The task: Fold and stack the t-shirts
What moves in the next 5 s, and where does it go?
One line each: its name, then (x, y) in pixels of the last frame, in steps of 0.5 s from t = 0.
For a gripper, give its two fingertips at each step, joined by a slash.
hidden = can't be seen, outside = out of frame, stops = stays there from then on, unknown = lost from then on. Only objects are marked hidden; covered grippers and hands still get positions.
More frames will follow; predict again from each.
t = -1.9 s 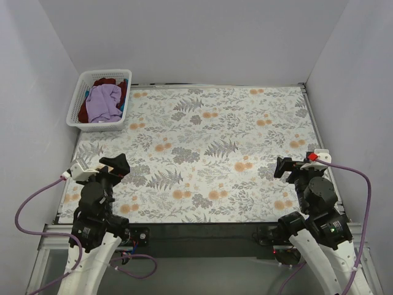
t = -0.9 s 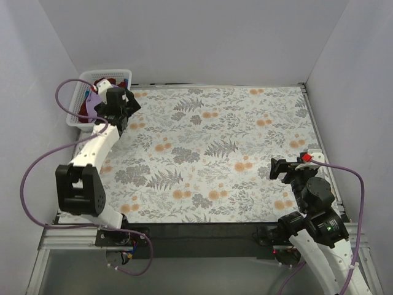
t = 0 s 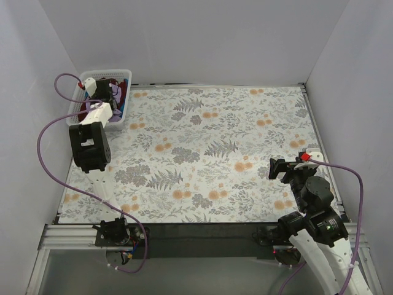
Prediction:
purple t-shirt: (104, 104) (115, 85) (167, 125) (201, 151) (201, 151) (201, 151) (201, 151) (201, 151) (203, 145) (206, 141) (208, 149)
robot's left gripper: (103, 108)/(104, 107) (124, 65)/(126, 64) (160, 63)/(169, 61) (151, 140)/(165, 136) (144, 176)/(155, 170) (144, 168)/(155, 163) (140, 158)/(150, 153) stops
robot's right gripper: (271, 158)/(295, 157) (270, 158)/(293, 156) (266, 159)/(289, 156) (248, 161)/(267, 155) (241, 165)/(258, 162) (248, 159)/(260, 158) (269, 145)/(281, 149) (268, 143)/(280, 146) (273, 138)/(273, 138) (285, 82)/(285, 82) (286, 90)/(286, 90)

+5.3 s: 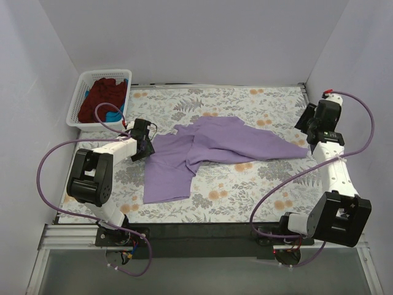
purple t-shirt: (209, 154) (209, 154) (209, 154) (209, 154) (209, 154) (209, 154) (213, 156) (221, 161) (225, 166) (225, 166) (221, 172)
robot's left gripper: (138, 158)/(148, 154) (138, 158)/(148, 154) (139, 158)/(149, 154) (139, 158)/(149, 154) (139, 158)/(149, 154) (139, 158)/(149, 154) (139, 159)/(149, 154) (138, 160)/(148, 156) (153, 154)/(164, 151) (160, 168)/(171, 166) (156, 196)/(166, 192)
robot's right gripper: (300, 121)/(310, 126) (229, 132)/(239, 132) (208, 118)/(217, 117) (206, 118)/(212, 117) (211, 117)/(211, 117) (230, 118)/(230, 118) (262, 170)/(262, 170) (275, 199)/(278, 200) (268, 183)/(284, 185) (252, 164)/(267, 166) (240, 148)/(253, 149)

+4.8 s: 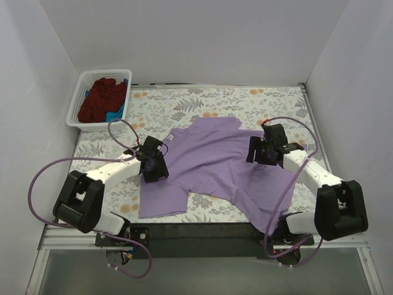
purple t-shirt: (223, 170) (218, 173) (217, 174) (217, 174) (217, 172) (214, 169) (213, 169) (211, 172) (209, 175) (209, 175) (209, 170)
robot's left gripper: (157, 181)/(167, 177) (159, 194)/(170, 188) (174, 128)/(188, 126) (187, 122)/(198, 125) (193, 125)/(195, 126) (171, 91)/(182, 94) (170, 107)/(182, 109) (166, 140)/(171, 140) (148, 167)/(158, 166) (155, 142)/(162, 140) (155, 136)/(161, 134)
robot's right gripper: (247, 159)/(262, 161) (235, 150)/(248, 151) (229, 165)/(241, 163) (229, 170)/(241, 168) (228, 172)/(240, 170) (228, 172)/(240, 170) (229, 172)/(240, 170) (232, 170)/(244, 168) (234, 152)/(247, 150) (249, 148)/(261, 149) (252, 143)/(262, 144)

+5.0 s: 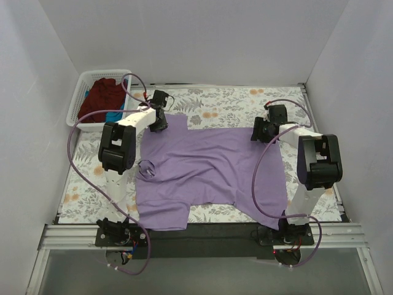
purple t-shirt: (209, 170) (210, 160) (211, 157) stops
robot's left gripper: (156, 131)/(161, 130) (163, 108)/(170, 106) (159, 104)/(172, 101) (156, 121)/(165, 119) (150, 128)/(159, 127) (149, 122)/(159, 121) (148, 120)/(161, 119) (148, 117)/(157, 115) (147, 128)/(156, 126) (146, 122)/(158, 120) (141, 128)/(154, 124)
robot's right gripper: (252, 139)/(263, 141) (259, 119)/(269, 122) (259, 118)/(270, 120) (220, 148)/(229, 146) (174, 184)/(178, 176) (179, 208)/(180, 197) (191, 207)/(192, 195) (180, 210)/(180, 198) (184, 205)/(186, 193) (242, 128)/(254, 126) (255, 126)/(266, 127)

